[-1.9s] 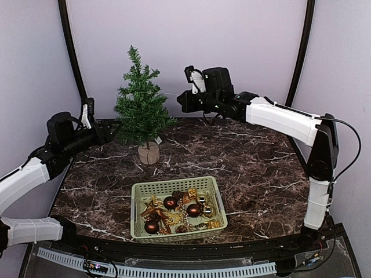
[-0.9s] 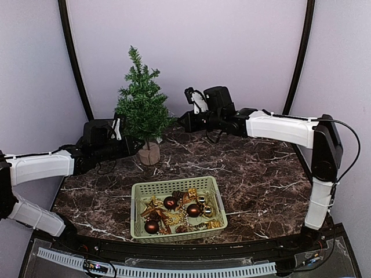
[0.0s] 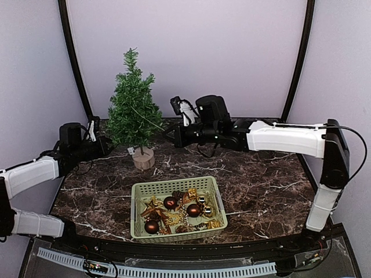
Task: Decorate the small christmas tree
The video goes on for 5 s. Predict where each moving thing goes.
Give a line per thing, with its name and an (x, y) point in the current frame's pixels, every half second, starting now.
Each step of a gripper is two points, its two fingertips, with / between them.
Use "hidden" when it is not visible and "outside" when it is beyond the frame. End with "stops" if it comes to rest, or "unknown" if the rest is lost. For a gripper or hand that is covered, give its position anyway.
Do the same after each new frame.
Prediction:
thin wire string lights: (148, 120) (145, 119) (145, 119) (146, 115) (148, 116) (148, 116) (149, 117) (151, 118) (156, 123) (161, 128) (161, 127)
left gripper: (118, 144)/(114, 140) (112, 133)/(110, 131) (143, 136)/(139, 134) (178, 144)/(173, 141) (184, 135)/(178, 132) (184, 133)/(180, 130) (184, 134)/(180, 132) (183, 134)/(180, 133) (174, 136)/(172, 135) (164, 138)/(162, 136) (148, 141)/(147, 139)
right gripper: (163, 134)/(164, 132) (157, 132)/(158, 130) (158, 133)/(159, 131) (161, 120)/(162, 118) (168, 120)/(169, 118) (169, 120)/(170, 119) (170, 122)/(171, 120) (174, 126)/(178, 125) (192, 145)/(196, 143) (209, 161)/(212, 158) (217, 155)/(219, 153)

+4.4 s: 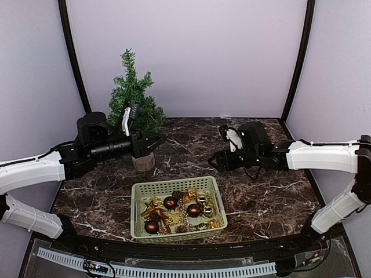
small green Christmas tree: (135, 114) (135, 114) (134, 113) (134, 113) (136, 110) (137, 107) (138, 105) (138, 105) (134, 110) (133, 112) (137, 108)
thin wire string lights: (161, 128) (161, 127) (162, 126) (162, 125) (161, 122) (159, 119) (159, 118) (159, 118) (154, 122) (151, 124) (152, 120)
left gripper: (166, 138)/(165, 136) (150, 141)/(149, 139) (135, 144)/(133, 142) (119, 146)/(117, 145) (116, 136)/(114, 134) (114, 125)/(112, 124) (118, 126)/(117, 125) (128, 136)/(126, 134) (122, 136)/(120, 134) (117, 133)/(115, 132) (116, 127)/(114, 126)
right gripper: (208, 162)/(212, 159) (216, 155)/(218, 153) (223, 149)/(225, 147) (231, 143)/(232, 141) (225, 140)/(226, 138) (220, 137)/(221, 136) (217, 136)/(218, 134) (217, 135)/(218, 133) (216, 134)/(218, 133) (212, 136)/(213, 134) (206, 137)/(208, 135)

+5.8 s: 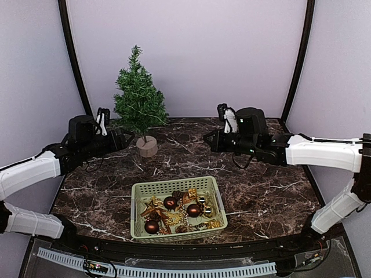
small green Christmas tree: (140, 105) (140, 105) (139, 107) (132, 116) (131, 115) (131, 115) (132, 115) (133, 112) (134, 109) stops
thin wire string lights: (154, 117) (154, 117) (152, 118) (145, 122) (144, 123) (144, 121) (145, 120) (145, 120) (145, 120) (146, 117) (147, 110)
left gripper: (134, 136)/(133, 134) (144, 134)/(141, 133) (137, 134)/(135, 133) (122, 134)/(119, 132) (115, 135)/(113, 134) (120, 134)/(118, 133) (129, 147)/(128, 145) (125, 141)/(123, 139) (119, 133)/(118, 132) (111, 122)/(109, 121) (130, 129)/(128, 128)
right gripper: (203, 138)/(204, 136) (203, 137)/(205, 135) (202, 137)/(203, 136) (195, 141)/(196, 139) (188, 144)/(189, 142) (188, 135)/(189, 133) (188, 134)/(189, 132) (181, 141)/(183, 139) (175, 148)/(176, 146) (175, 142)/(176, 140) (178, 126)/(179, 124)

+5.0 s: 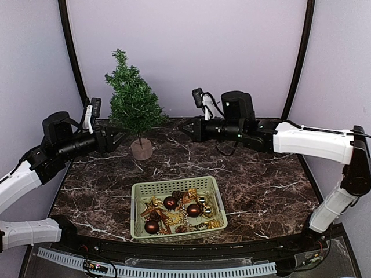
small green Christmas tree: (135, 107) (135, 107) (135, 107) (135, 107) (135, 107) (135, 107) (135, 107) (135, 107) (135, 107) (136, 107) (142, 111)
thin wire string lights: (147, 111) (148, 99) (147, 101) (148, 100) (149, 100) (151, 102) (153, 103) (153, 102) (153, 98) (153, 94) (158, 92)
left gripper: (130, 132)/(129, 130) (126, 87)/(124, 86) (160, 89)/(150, 79) (170, 92)/(163, 86) (166, 94)/(165, 92) (162, 89)/(161, 88) (158, 85)/(157, 83) (150, 77)/(149, 76) (138, 67)/(137, 66) (127, 58)/(126, 56) (130, 56)/(129, 54)
right gripper: (178, 127)/(179, 126) (179, 99)/(180, 98) (179, 102)/(180, 100) (179, 103)/(181, 100) (182, 104)/(183, 102) (188, 111)/(189, 109) (193, 118)/(195, 116) (196, 113)/(197, 112) (197, 101)/(198, 99) (197, 88)/(198, 86) (203, 71)/(204, 69)

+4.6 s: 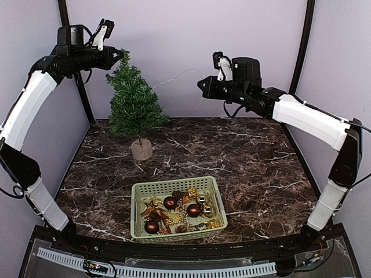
small green Christmas tree: (136, 107) (144, 113) (153, 120) (156, 122) stops
thin wire string lights: (152, 93) (160, 91) (165, 93) (166, 97) (165, 98) (162, 96) (157, 99) (157, 100) (156, 101) (151, 97) (150, 102)
left gripper: (124, 55)/(123, 53) (133, 56)/(132, 54) (135, 61)/(134, 59) (126, 49)/(125, 47) (129, 39)/(128, 37) (155, 44)/(153, 45) (169, 49)/(167, 56) (173, 56)/(172, 61) (174, 62)/(173, 64) (147, 46)/(147, 47) (138, 62)/(138, 63)
right gripper: (197, 85)/(198, 83) (205, 66)/(206, 65) (209, 67)/(211, 65) (209, 74)/(211, 73) (205, 74)/(206, 72) (193, 67)/(194, 65) (178, 72)/(180, 70) (177, 75)/(181, 72) (178, 77)/(186, 73) (187, 75)/(206, 68) (169, 82)/(191, 73)

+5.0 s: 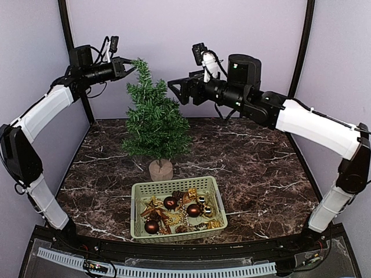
left gripper: (138, 63)/(137, 65) (128, 73)/(128, 75) (114, 94)/(104, 100) (115, 133)/(104, 135) (112, 128)/(103, 133) (113, 124)/(108, 136) (113, 128)/(109, 140) (114, 135)/(109, 145) (116, 141)/(112, 146) (114, 139)/(113, 141) (107, 131)/(106, 132)
right gripper: (168, 83)/(190, 74) (152, 81)/(175, 69) (161, 92)/(183, 81) (173, 99)/(195, 88) (183, 102)/(204, 94) (188, 102)/(209, 94) (189, 101)/(210, 94) (189, 102)/(209, 95) (188, 104)/(209, 97) (189, 105)/(209, 98) (191, 107)/(211, 99)

